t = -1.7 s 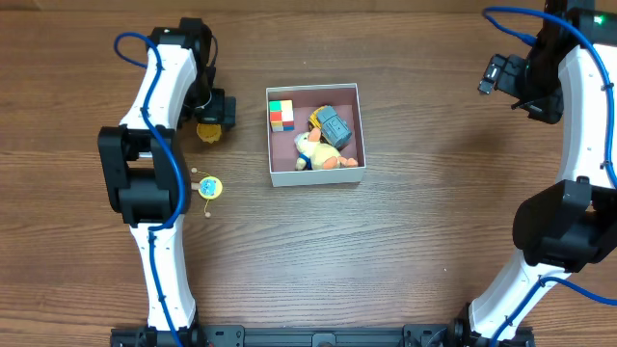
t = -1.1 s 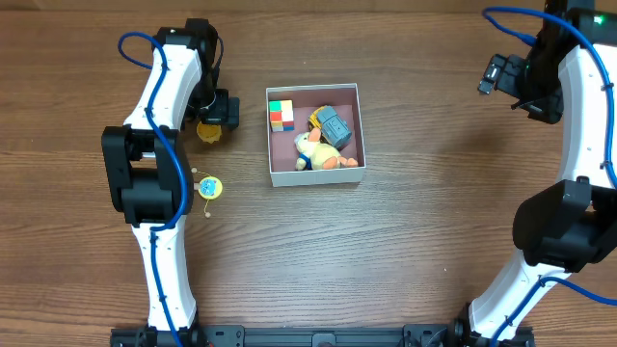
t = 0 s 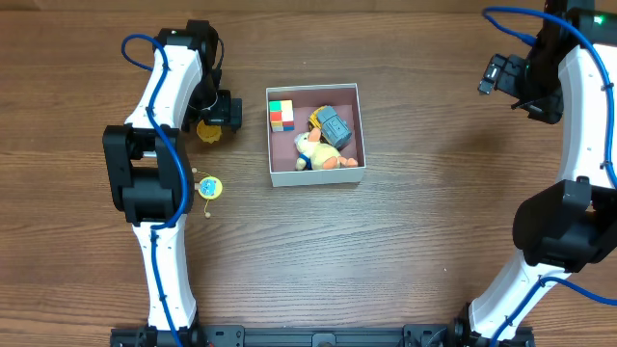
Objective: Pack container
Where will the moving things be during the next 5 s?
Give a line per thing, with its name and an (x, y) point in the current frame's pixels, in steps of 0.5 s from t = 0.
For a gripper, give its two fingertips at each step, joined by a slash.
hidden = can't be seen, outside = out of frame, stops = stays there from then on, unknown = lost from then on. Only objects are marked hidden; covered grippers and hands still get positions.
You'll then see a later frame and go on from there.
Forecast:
yellow round ridged toy: (209, 131) (209, 131) (210, 131) (211, 131) (211, 131) (226, 111) (241, 92) (282, 113) (294, 133) (288, 137) (287, 138)
robot's left gripper: (191, 131)/(234, 131) (193, 140)/(235, 139) (192, 136)/(233, 134) (201, 132)/(225, 131) (203, 132)/(223, 131) (200, 128)/(220, 127) (223, 87)/(245, 87) (289, 97)/(314, 102) (276, 97)/(322, 109) (246, 100)/(297, 105) (187, 157)/(240, 148)

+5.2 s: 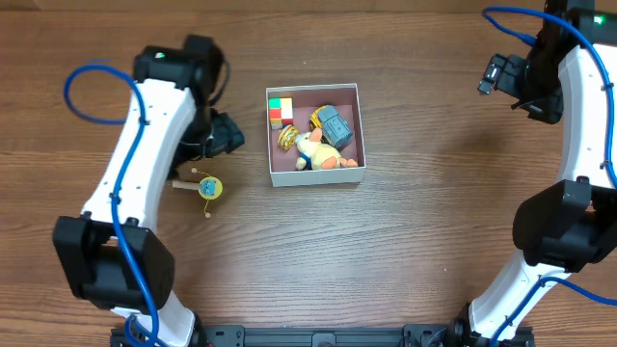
yellow rattle drum with wooden handle: (205, 188) (205, 188) (205, 188) (205, 188) (205, 188) (204, 190) (203, 191) (204, 173) (224, 153) (272, 142) (320, 132)
robot's left gripper: (182, 177)/(227, 152) (176, 206)/(199, 167) (174, 217)/(198, 180) (177, 214)/(199, 177) (178, 214)/(200, 177) (184, 204)/(195, 184) (188, 195)/(191, 190) (191, 191)/(193, 188) (211, 108)/(213, 106) (311, 98)/(321, 94) (269, 108)/(315, 90)

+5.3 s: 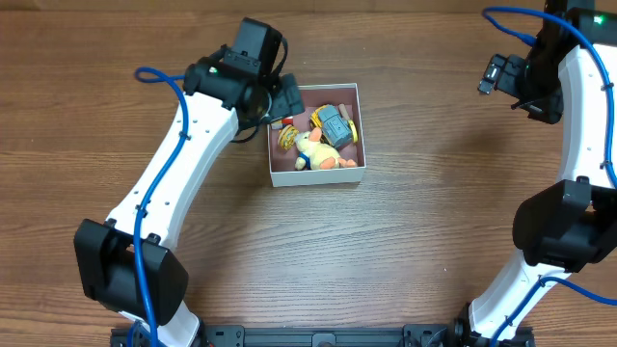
robot's left gripper: (244, 121)/(291, 104) (202, 131)/(258, 120) (217, 181)/(267, 171) (238, 180)/(286, 175) (284, 152)/(330, 169) (220, 180)/(265, 188) (188, 190)/(235, 196) (178, 195)/(226, 200) (175, 191)/(226, 201) stops

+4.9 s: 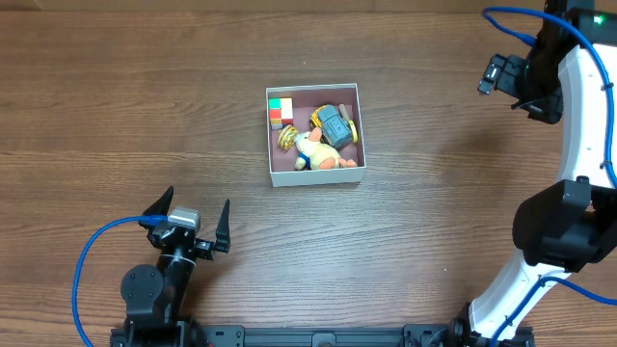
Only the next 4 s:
robot's right gripper: (482, 93)/(528, 114) (482, 93)/(528, 114) (484, 72)/(537, 92) (501, 72)/(563, 91) (472, 122)/(529, 118) (445, 179)/(498, 163) (452, 183)/(500, 174) (451, 182)/(495, 180) (442, 188)/(484, 189)

